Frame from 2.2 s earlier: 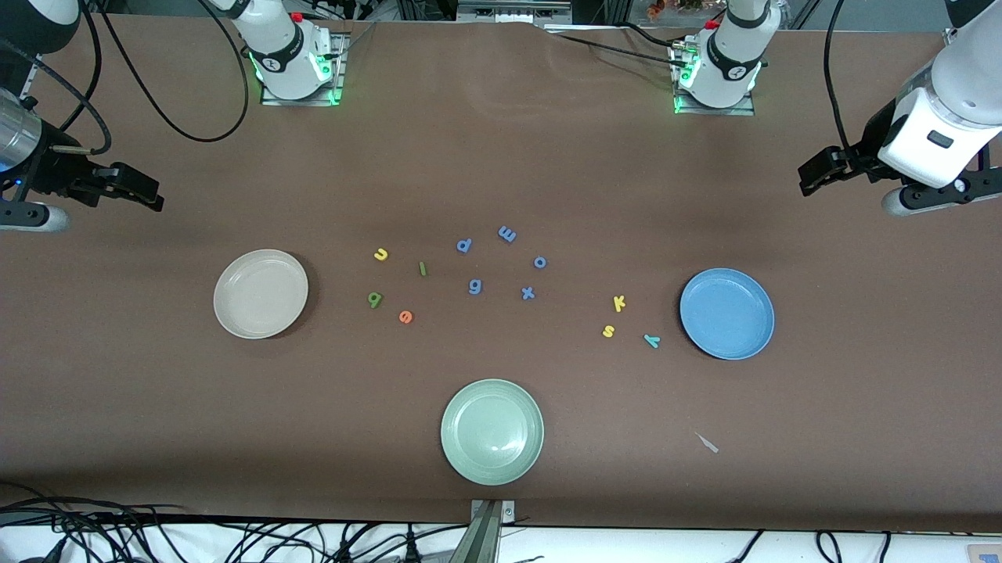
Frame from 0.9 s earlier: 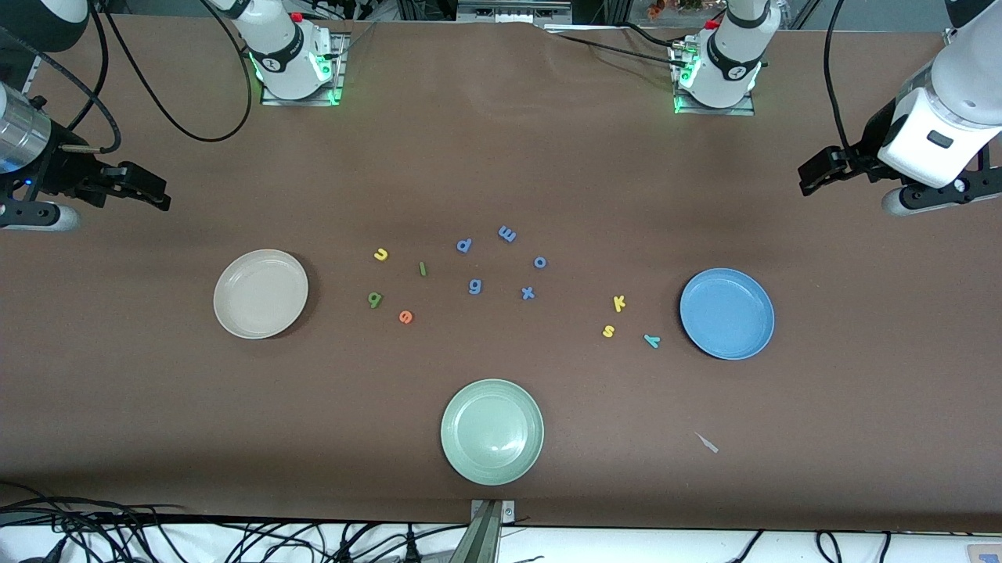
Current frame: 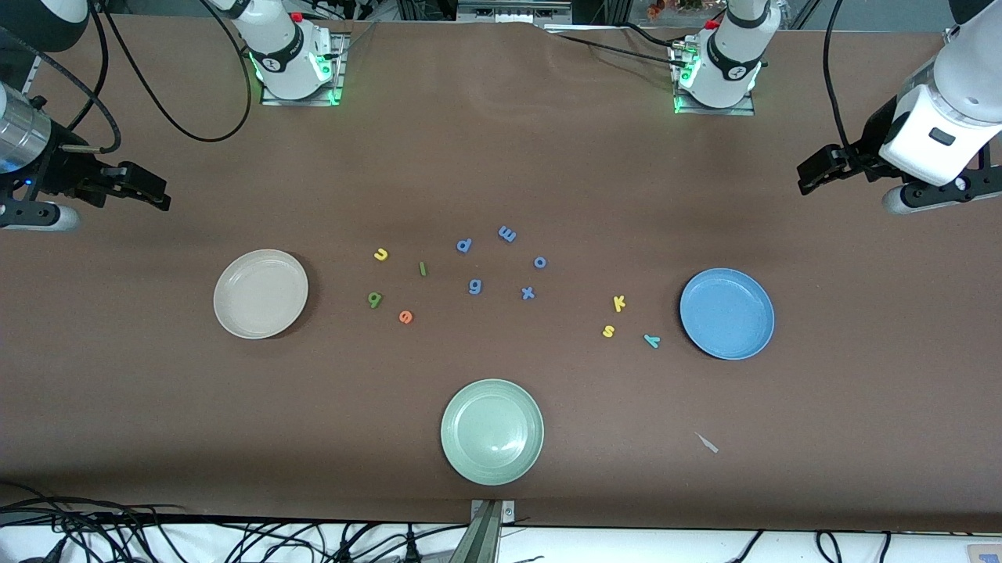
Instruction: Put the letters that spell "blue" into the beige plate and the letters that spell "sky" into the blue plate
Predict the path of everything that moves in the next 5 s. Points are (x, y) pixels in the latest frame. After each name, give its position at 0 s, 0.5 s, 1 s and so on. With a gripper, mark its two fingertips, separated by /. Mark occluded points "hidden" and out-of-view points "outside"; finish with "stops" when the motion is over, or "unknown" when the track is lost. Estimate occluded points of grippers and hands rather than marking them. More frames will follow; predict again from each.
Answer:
robot's left gripper: (803, 187)/(864, 175) (802, 186)/(863, 175) (805, 186)/(865, 175) (805, 186)/(865, 175) (805, 187)/(866, 175) (807, 187)/(867, 175) (804, 186)/(865, 175) (778, 197)/(837, 195) (719, 235)/(770, 237) (683, 251)/(727, 254) (657, 284)/(699, 290)

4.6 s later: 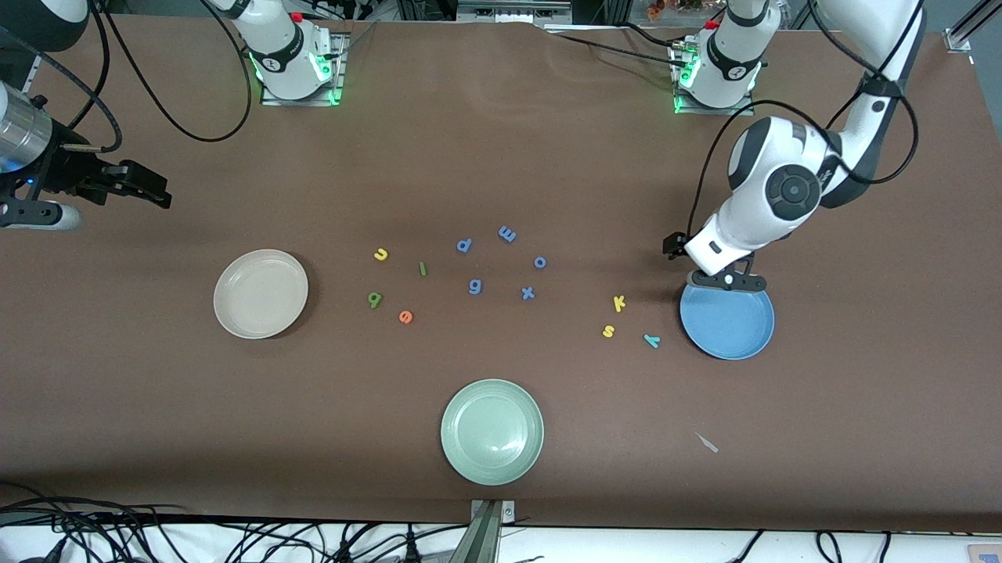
robot's left gripper: (673, 254)/(716, 258) (650, 291)/(691, 297) (630, 305)/(670, 313) (641, 327)/(681, 337) (629, 329)/(667, 339) (637, 335)/(662, 341) (639, 336)/(656, 340) (639, 337)/(657, 341) (666, 335)/(682, 339) (705, 315)/(723, 321) (684, 311)/(718, 323)
robot's right gripper: (108, 200)/(166, 203) (108, 200)/(166, 203) (108, 200)/(166, 203) (108, 200)/(167, 203) (152, 223)/(208, 222) (257, 273)/(307, 270) (320, 284)/(364, 292) (343, 284)/(382, 296) (353, 287)/(390, 301) (357, 292)/(385, 304) (368, 298)/(379, 303)

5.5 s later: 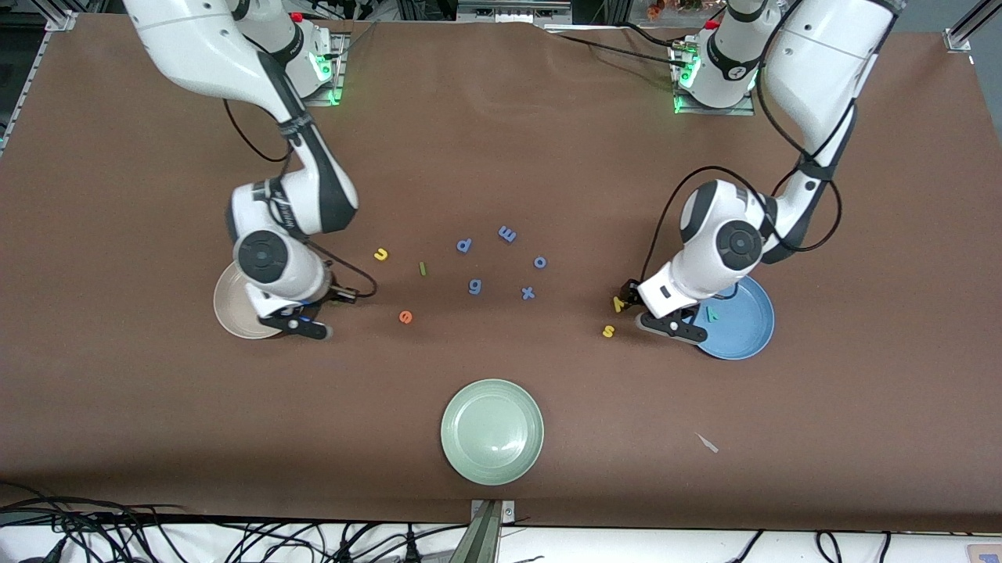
yellow letter k: (618, 303) hidden hidden hidden hidden (720, 306) hidden (720, 306) stops
robot's left gripper: (626, 304)/(659, 313) (599, 297)/(630, 304) (611, 301)/(623, 304) (625, 309)/(635, 311) (714, 318)/(725, 322) (713, 305)/(731, 312) (647, 302)/(674, 314) (599, 312)/(624, 324) (594, 321)/(618, 332) (599, 326)/(613, 333) (603, 329)/(613, 334)
robot's right gripper: (327, 294)/(339, 297) (262, 283)/(274, 284) (259, 275)/(293, 273) (317, 268)/(359, 258) (350, 267)/(388, 251) (362, 270)/(395, 251) (368, 270)/(391, 256) (373, 267)/(386, 259) (375, 266)/(384, 260) (375, 267)/(385, 261) (346, 278)/(356, 272)

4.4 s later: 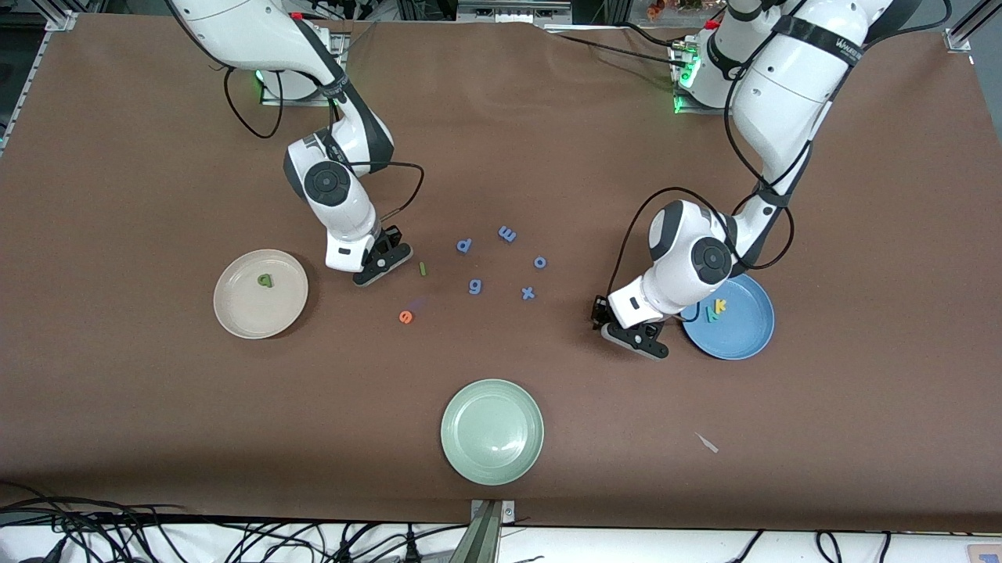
robot's left gripper: (595, 324)/(613, 332) (602, 328)/(611, 333) (651, 332)/(662, 336) (721, 288)/(731, 292) (709, 283)/(725, 289) (705, 274)/(743, 288) (735, 258)/(780, 274) (810, 186)/(873, 197) (843, 176)/(908, 175) stops
robot's right gripper: (375, 266)/(385, 260) (359, 273)/(369, 267) (281, 292)/(292, 287) (259, 297)/(288, 290) (315, 301)/(358, 300) (379, 308)/(418, 317) (396, 313)/(429, 322) (403, 319)/(416, 322) (398, 310)/(409, 313) (299, 300)/(312, 299) (260, 285)/(274, 282)

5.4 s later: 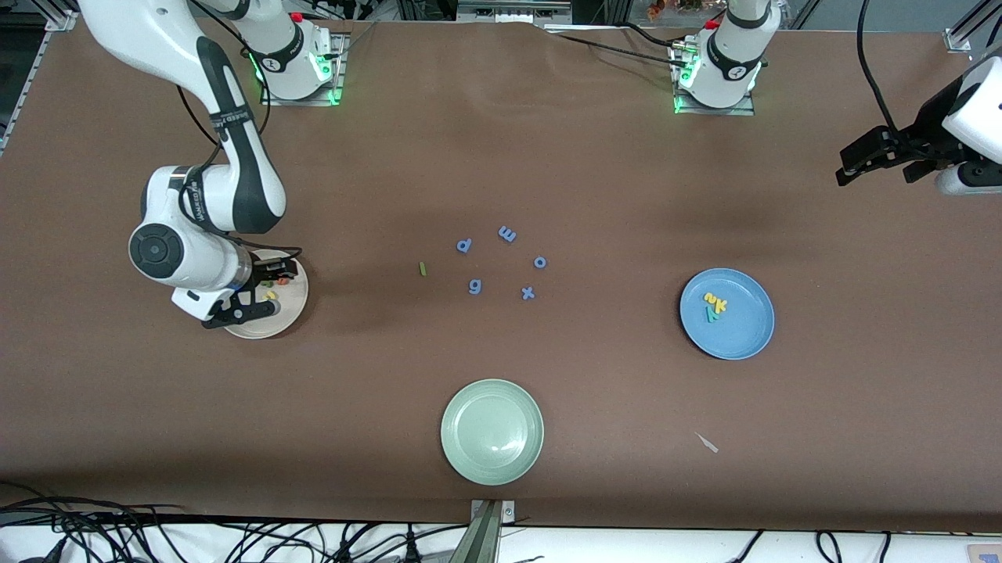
green letter l: (423, 269) (423, 269) (423, 269) hidden hidden hidden hidden hidden (266, 291) stops
robot's right gripper: (254, 283)/(289, 275) (326, 276)/(368, 265) (385, 275)/(425, 266) (401, 272)/(439, 265) (409, 271)/(431, 267) (418, 271)/(422, 271) (362, 276)/(366, 275) (280, 284)/(284, 284) (248, 291)/(268, 290) (235, 284)/(282, 279) (247, 268)/(298, 264)

